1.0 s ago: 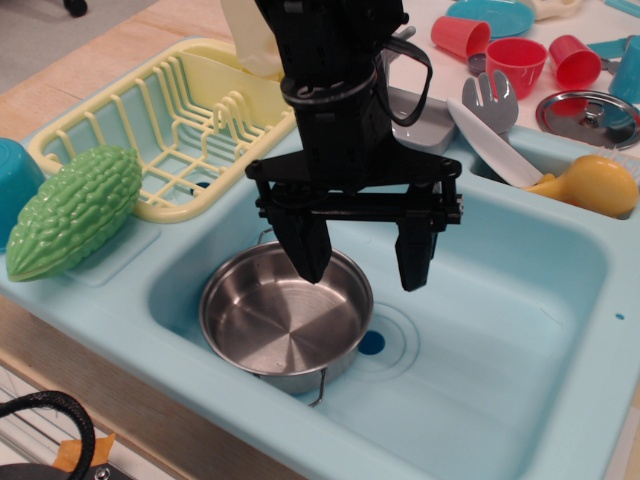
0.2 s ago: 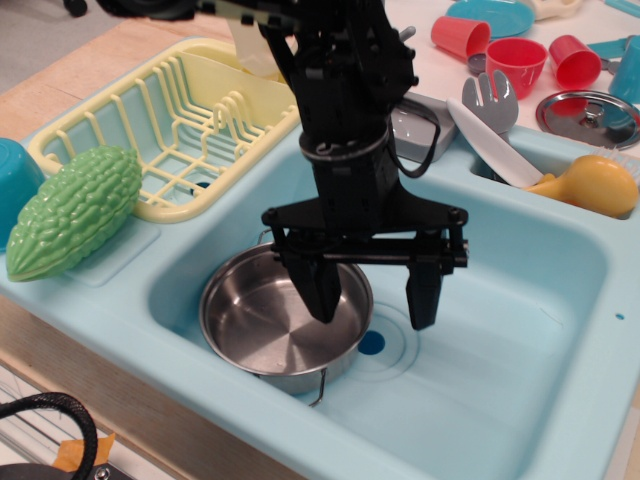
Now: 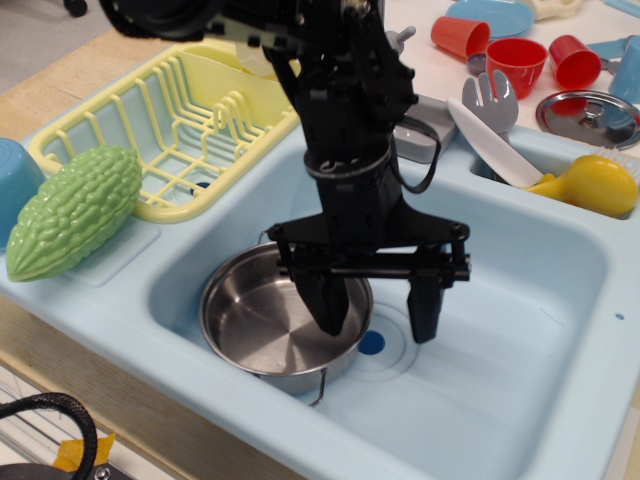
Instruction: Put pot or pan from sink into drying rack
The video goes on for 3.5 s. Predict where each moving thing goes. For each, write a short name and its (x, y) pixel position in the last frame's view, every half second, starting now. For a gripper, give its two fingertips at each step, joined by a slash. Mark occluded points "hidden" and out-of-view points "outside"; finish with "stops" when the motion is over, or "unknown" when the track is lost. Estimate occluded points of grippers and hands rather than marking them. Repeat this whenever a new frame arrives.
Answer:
stainless steel pot: (286, 316) (286, 315) (306, 318) (310, 286) (294, 203) (252, 134) (215, 98) (192, 94)
black robot gripper: (334, 334)/(422, 342) (348, 352)/(381, 362) (372, 342)/(397, 351) (378, 301)/(400, 311) (364, 215)/(386, 224) (312, 144)/(332, 154) (265, 100)/(282, 108) (236, 92)/(252, 100)

